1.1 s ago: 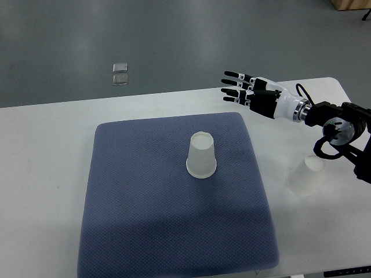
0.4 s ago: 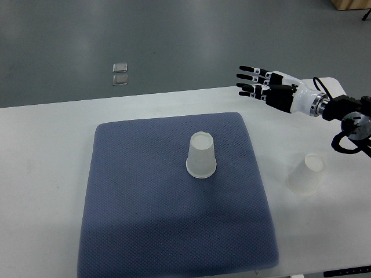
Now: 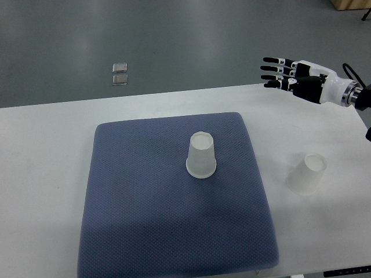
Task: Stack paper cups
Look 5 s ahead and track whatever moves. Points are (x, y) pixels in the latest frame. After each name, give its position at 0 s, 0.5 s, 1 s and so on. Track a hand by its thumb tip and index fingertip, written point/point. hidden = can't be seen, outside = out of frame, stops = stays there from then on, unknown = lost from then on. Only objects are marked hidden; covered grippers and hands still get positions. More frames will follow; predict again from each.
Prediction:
white paper cup: (307, 174) (307, 174) (307, 174) (307, 174) (307, 174) (307, 174) (305, 174) (300, 163) (257, 132) (226, 117) (209, 123)
robot hand: (265, 85)/(263, 59) (304, 111)/(292, 78) (334, 141)/(307, 104) (328, 176)/(300, 141) (324, 181)/(298, 150) (319, 178)/(296, 154) (318, 177)/(298, 158) (313, 165)/(293, 148) (271, 132)/(249, 115) (240, 116)/(216, 100) (223, 121)/(199, 106)

